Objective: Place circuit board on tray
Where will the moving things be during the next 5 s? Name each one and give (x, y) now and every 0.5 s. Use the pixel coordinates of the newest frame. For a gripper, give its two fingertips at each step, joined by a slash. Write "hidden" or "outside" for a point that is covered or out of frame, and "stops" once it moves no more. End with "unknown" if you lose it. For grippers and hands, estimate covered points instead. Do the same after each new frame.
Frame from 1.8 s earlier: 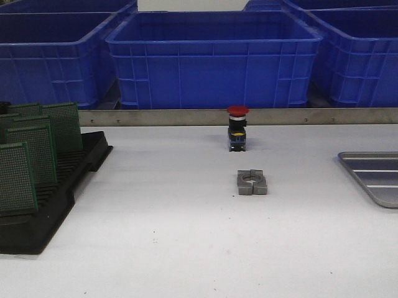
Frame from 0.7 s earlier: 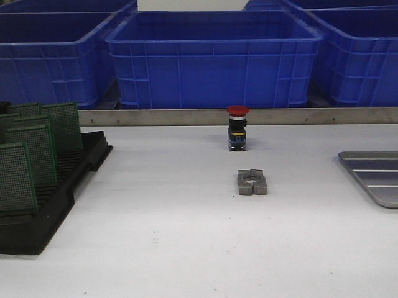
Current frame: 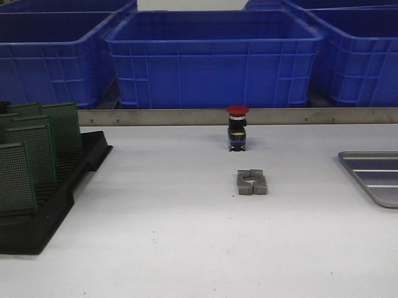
green perforated circuit board: (9, 179) (9, 179) (20, 156) (89, 137) (167, 122) (183, 114) (183, 112) (183, 112) (184, 113) (185, 114) (186, 115)
robot's left gripper: (12, 129)/outside (40, 163)/(30, 187) (34, 155)/(34, 155) (100, 128)/(100, 128) (186, 105)/(186, 105) (194, 96)/(194, 97) (195, 96)/(194, 96) (195, 95)/(195, 96) (195, 95)/(195, 96) (195, 95)/(195, 96) (200, 89)/(190, 100)
robot's right gripper: outside outside outside outside outside outside outside outside (277, 112)/(293, 97) (180, 155)/(193, 142) (184, 148)/(184, 148)

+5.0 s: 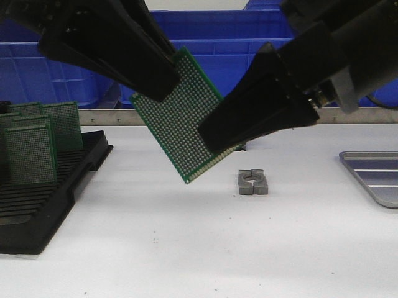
green perforated circuit board: (186, 115) (281, 130) (376, 145) (390, 175) (391, 181) stops
green perforated circuit board: (31, 155) (31, 155) (31, 155) (31, 155) (31, 155) (31, 155) (28, 157) (33, 157) (95, 136) (157, 115) (178, 108)
robot's left gripper: (200, 89)/(190, 100) (203, 85)/(188, 103) (203, 85)/(188, 103) (198, 92)/(181, 112) (98, 110)/(88, 136) (61, 111)/(54, 136) (70, 142)/(64, 167) (63, 168)/(62, 170) (109, 122)/(108, 122) (197, 101)/(196, 101) (218, 95)/(218, 95)
robot's right gripper: (184, 148)/(184, 148) (290, 159)/(290, 159) outside (390, 146)/outside (390, 146)/outside (389, 146)/outside (388, 146)/outside (388, 146)/outside (350, 112)/(389, 126) (252, 127)/(269, 115) (187, 122)/(210, 106)

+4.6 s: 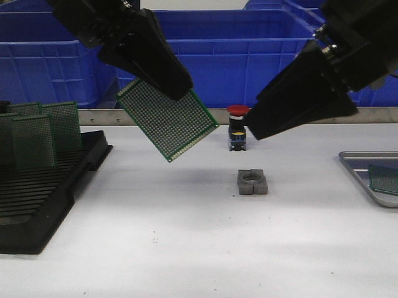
green perforated circuit board: (167, 113) (180, 106) (186, 102) (206, 135) (264, 145) (334, 130) (395, 178) stops
robot's left gripper: (205, 102)/(205, 103) (223, 89)/(223, 90) (227, 84)/(227, 84) (228, 83)/(226, 86) (228, 82)/(226, 86) (228, 82)/(226, 86) (229, 82)/(227, 85) (229, 82)/(228, 84) (187, 68)/(187, 68) outside outside
robot's right gripper: (235, 136)/(250, 118) (183, 123)/(208, 110) (190, 128)/(193, 126) (196, 144)/(196, 144) (258, 178)/(259, 178) outside outside outside outside (339, 61)/(339, 61) outside

